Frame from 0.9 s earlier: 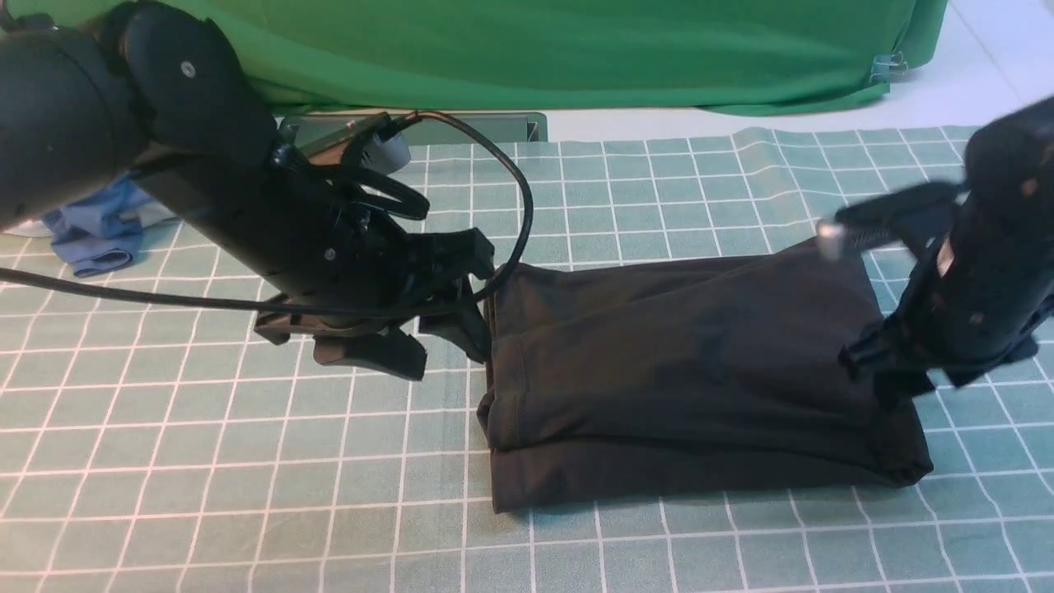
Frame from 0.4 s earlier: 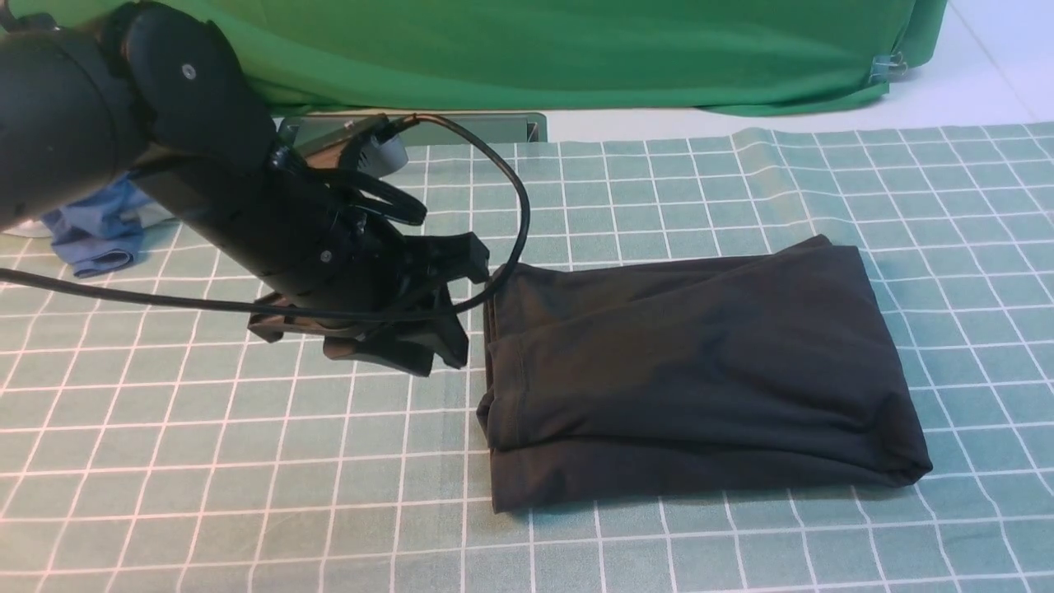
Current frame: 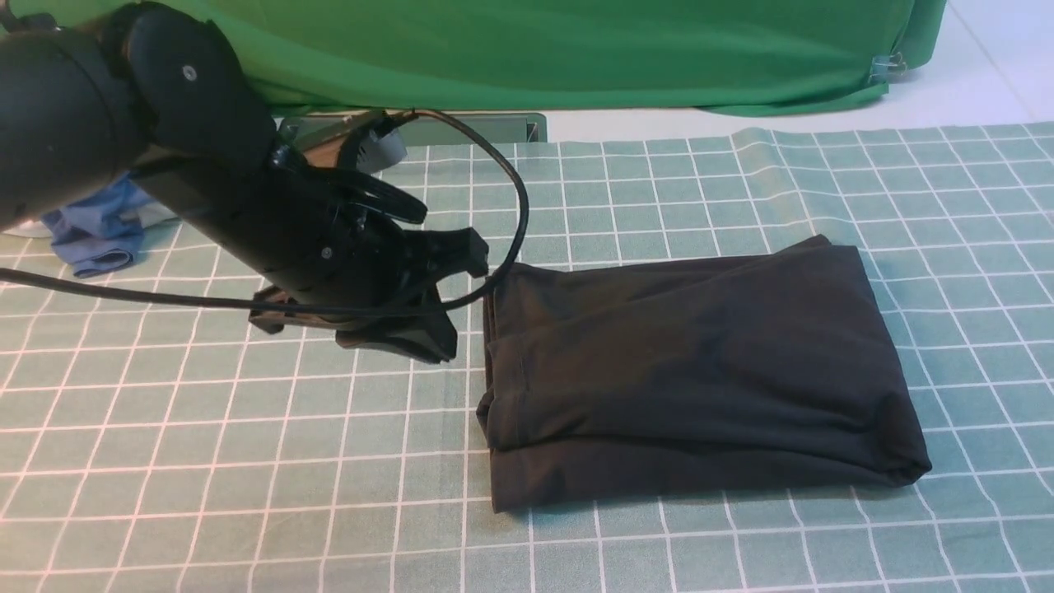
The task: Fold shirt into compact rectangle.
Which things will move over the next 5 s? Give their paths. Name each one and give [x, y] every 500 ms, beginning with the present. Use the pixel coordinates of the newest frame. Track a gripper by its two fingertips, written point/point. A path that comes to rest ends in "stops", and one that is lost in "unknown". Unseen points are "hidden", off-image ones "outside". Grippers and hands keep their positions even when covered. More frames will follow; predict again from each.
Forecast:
robot's left gripper: [445, 348]/[447, 347] [452, 345]/[475, 339] [450, 257]/[481, 249] [451, 255]/[461, 253] [445, 253]/[447, 253] [416, 246]/[418, 246] [322, 285]/[324, 285] [148, 405]/[150, 406] [135, 470]/[137, 470] [31, 502]/[34, 502] [47, 515]/[50, 514]

